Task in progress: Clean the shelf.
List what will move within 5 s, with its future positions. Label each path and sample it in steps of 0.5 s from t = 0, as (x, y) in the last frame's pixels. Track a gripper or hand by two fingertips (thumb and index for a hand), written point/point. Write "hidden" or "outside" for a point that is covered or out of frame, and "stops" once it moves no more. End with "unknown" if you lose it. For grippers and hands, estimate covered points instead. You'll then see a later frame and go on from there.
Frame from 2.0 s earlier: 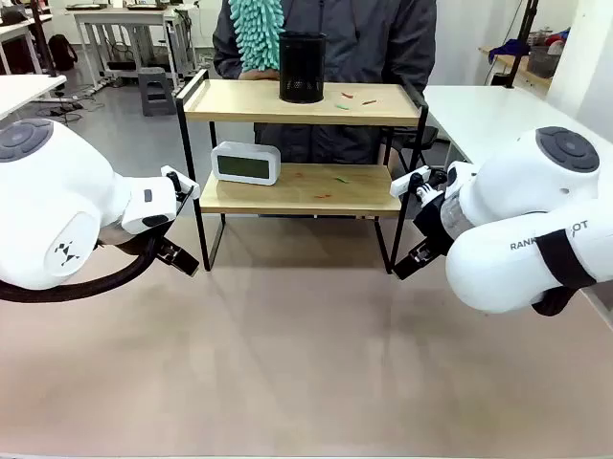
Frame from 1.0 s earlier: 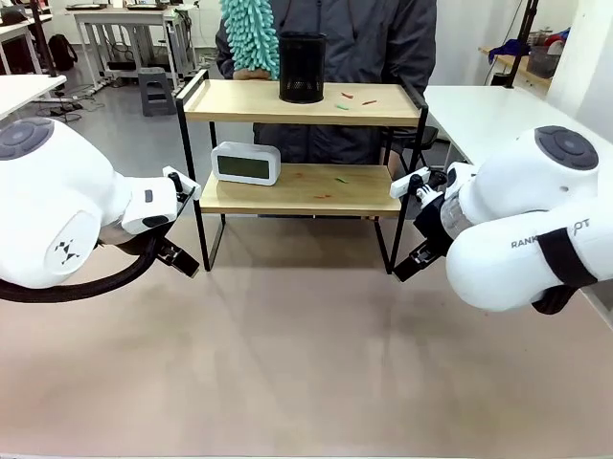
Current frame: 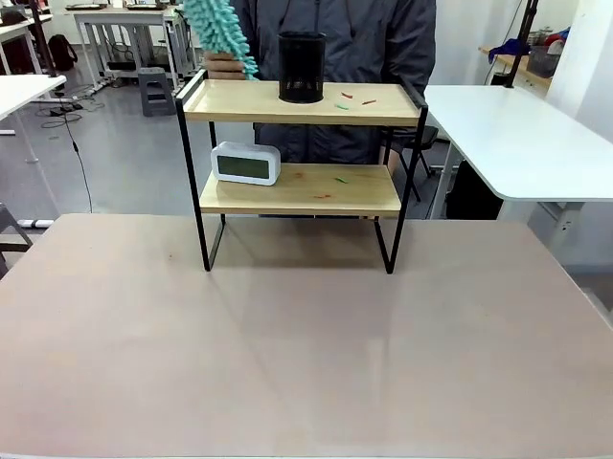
turquoise microfiber duster: (206, 8) (136, 48) (136, 91) (134, 90) (134, 91) (135, 93) (134, 91) (133, 89) (67, 140) (15, 231) (10, 236)
hand on the left: (228, 48)/(236, 56) (199, 66)/(182, 77) (178, 67)/(165, 86) (177, 67)/(163, 85) (178, 68)/(164, 86) (178, 69)/(165, 87) (186, 109)/(172, 124) (193, 150)/(178, 160) (235, 168)/(228, 178) outside outside
hand on the right: (382, 177)/(386, 189) (382, 177)/(386, 189) (381, 177)/(385, 189) (381, 177)/(385, 189) (381, 177)/(385, 189) (381, 177)/(385, 189) (384, 179)/(387, 191) (387, 181)/(390, 193) (393, 191)/(395, 203) (383, 184)/(386, 196) outside
robot's left gripper: outside outside outside (18, 47)/(36, 109) (106, 64)/(111, 118) (124, 86)/(125, 105) (128, 93)/(128, 95) (127, 96)/(127, 103) (27, 138)/(26, 143) outside outside

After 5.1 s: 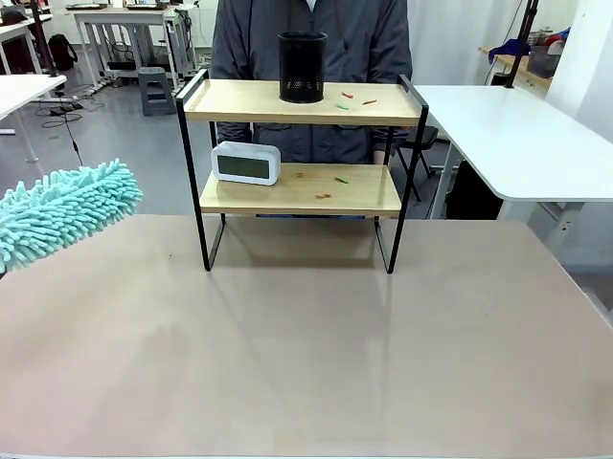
turquoise microfiber duster: (10, 232) (10, 232) (10, 232) (11, 196) (13, 107) (52, 37) (113, 42) (179, 50) (242, 68) (264, 85) (270, 95)
black mesh pen holder: (302, 67) (302, 67) (290, 40) (276, 8) (285, 27) (292, 34) (299, 25) (328, 18) (343, 13) stops
red scrap: (369, 102) (369, 102) (369, 102) (369, 102) (369, 102) (369, 102) (369, 102) (369, 102) (369, 102) (370, 104) (376, 160)
hand on the left: outside (273, 96)/(291, 121) (257, 21)/(283, 46) (254, 4)/(276, 9) (273, 15)/(289, 30) (283, 16)/(296, 39) (289, 9)/(305, 32) (321, 1)/(335, 23) (338, 0)/(351, 20) stops
hand on the right: outside outside outside outside outside outside (384, 184)/(388, 197) (395, 196)/(398, 209) (398, 200)/(402, 214) stops
robot's left gripper: outside outside outside outside outside outside (50, 54)/(43, 55) (160, 72)/(153, 73) (223, 81)/(215, 81) (249, 97)/(242, 98) (239, 115)/(234, 115)

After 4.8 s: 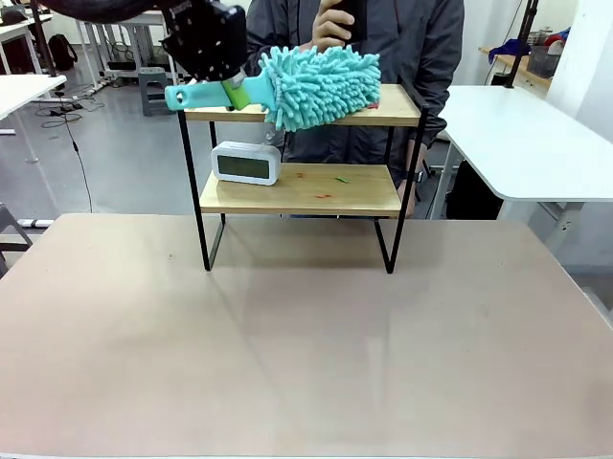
turquoise microfiber duster: (274, 90) (265, 102) (239, 79) (93, 91) (14, 170) (17, 176) (19, 180) (20, 182) (20, 184) (8, 109) (24, 98)
black mesh pen holder: (346, 12) (348, 14) (346, 14) (342, 14) (326, 21) (315, 49) (308, 65) stops
white digital clock: (245, 164) (245, 164) (245, 164) (245, 164) (245, 164) (245, 164) (256, 140) (284, 81) (312, 22) (304, 12) (302, 7)
red scrap: hidden (365, 269) (339, 360) stops
red scrap: (373, 106) (382, 242) (375, 296) stops
hand on the left: (341, 0)/(354, 20) (343, 0)/(356, 23) (341, 0)/(354, 22) (335, 0)/(349, 22) (307, 3)/(324, 27) (295, 46)/(309, 66) (289, 64)/(303, 81) (294, 43)/(313, 58) (299, 22)/(322, 34) (291, 8)/(318, 13) (289, 0)/(318, 0)
hand on the right: (398, 200)/(402, 215) (398, 200)/(402, 215) (398, 200)/(402, 215) (398, 200)/(402, 215) (398, 200)/(402, 215) (398, 199)/(402, 214) (396, 198)/(400, 212) (392, 197)/(396, 209) (389, 195)/(393, 207) outside outside
robot's left gripper: (246, 104)/(240, 105) (205, 111)/(204, 111) (151, 90)/(153, 91) outside outside outside outside outside outside outside outside

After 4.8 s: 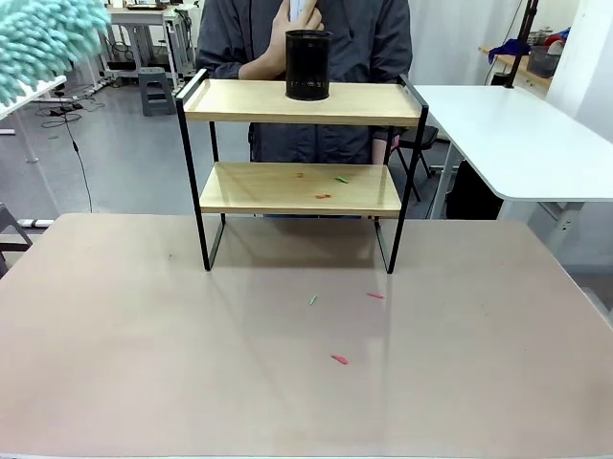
turquoise microfiber duster: (0, 65) (61, 148) (122, 232) (149, 230) (187, 197) (219, 182) (241, 189) (262, 203) (256, 222) (204, 227) (172, 216)
white digital clock: (300, 7) (306, 7) (312, 8) (332, 4) (347, 5) (351, 7) stops
green scrap: (341, 180) (341, 180) (341, 180) (341, 180) (341, 180) (341, 180) (355, 186) (379, 197) (394, 204) stops
orange-red scrap: (323, 196) (323, 196) (323, 196) (323, 196) (323, 196) (323, 196) (327, 218) (335, 255) (339, 277) stops
small orange scrap: (300, 175) (300, 175) (300, 175) (300, 175) (300, 175) (300, 175) hidden hidden hidden (365, 287) (365, 287)
hand on the left: (286, 0)/(315, 0) (292, 0)/(323, 0) (299, 0)/(330, 0) (320, 0)/(351, 0) (335, 0)/(367, 0) (338, 0)/(371, 0) stops
hand on the right: outside outside (381, 186)/(385, 198) (390, 193)/(394, 206) (395, 196)/(398, 209) stops
robot's left gripper: outside outside (73, 282)/(71, 278) (83, 269)/(80, 265) (159, 222)/(154, 220) (195, 209)/(190, 208) (221, 209)/(216, 206) (240, 220)/(236, 217) (194, 241)/(194, 237) (132, 250)/(134, 245) (101, 242)/(101, 237)

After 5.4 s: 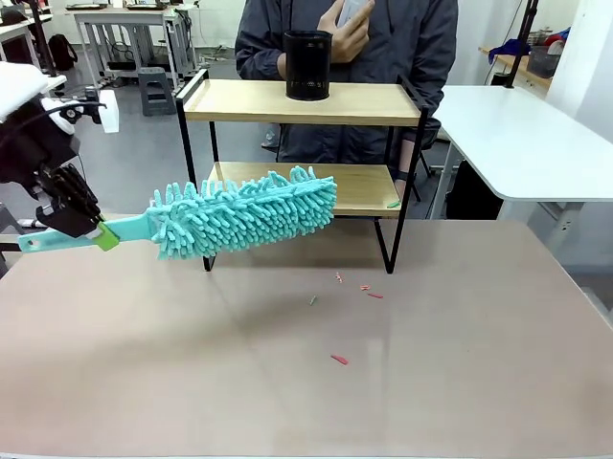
turquoise microfiber duster: (179, 220) (240, 199) (269, 183) (289, 179) (299, 193) (267, 221) (203, 217) (134, 205) (69, 209) (5, 212) (0, 194)
white digital clock: (351, 9) (350, 8) (349, 7) (348, 7) (348, 7) (349, 7) (351, 8) (350, 12) (349, 18) (347, 24) (257, 163)
green scrap: (394, 204) (394, 204) (394, 204) (394, 204) (392, 205) hidden (383, 272) stops
hand on the left: (341, 0)/(374, 2) (339, 0)/(372, 0) (339, 0)/(371, 0) (337, 0)/(370, 0) (337, 0)/(369, 0) (339, 0)/(371, 1) (341, 0)/(373, 2) (339, 5)/(371, 9) (335, 14)/(366, 21) (330, 22)/(361, 32) (279, 123)/(268, 136)
robot's left gripper: (113, 247)/(113, 242) (171, 226)/(170, 222) (218, 199)/(216, 196) (245, 198)/(243, 195) (254, 209)/(253, 205) (202, 219)/(202, 214) (144, 236)/(147, 230) outside outside outside outside

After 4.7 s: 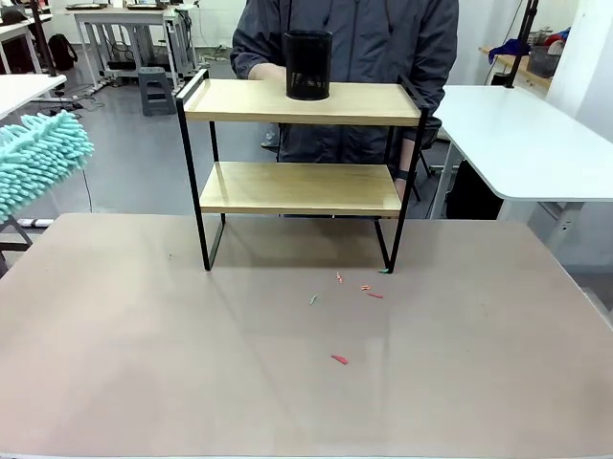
turquoise microfiber duster: (0, 191) (0, 195) (0, 120) (51, 153) (103, 186) (156, 215) (214, 218) (257, 190) (262, 187) (262, 189) (266, 192)
hand on the left: (296, 86)/(308, 97) (268, 148)/(240, 162) (265, 163)/(223, 157) outside outside outside (285, 186)/(280, 196) outside outside outside outside
hand on the right: (395, 196)/(397, 209) (395, 196)/(397, 209) (395, 196)/(397, 209) (397, 198)/(401, 212) (400, 201)/(404, 214) (403, 203)/(408, 216) (407, 204)/(411, 217) outside outside outside outside
robot's left gripper: outside outside outside outside outside (21, 254)/(31, 251) (81, 236)/(90, 235) (121, 203)/(129, 204) (127, 204)/(135, 206) (128, 205)/(135, 206) (112, 199)/(145, 207)
robot's right gripper: outside outside outside (608, 30)/outside (518, 103)/(525, 30) (450, 102)/(452, 34) (353, 165)/(354, 101) (368, 214)/(366, 175) (367, 210)/(367, 204) (369, 215)/(368, 203) (370, 217)/(370, 210)

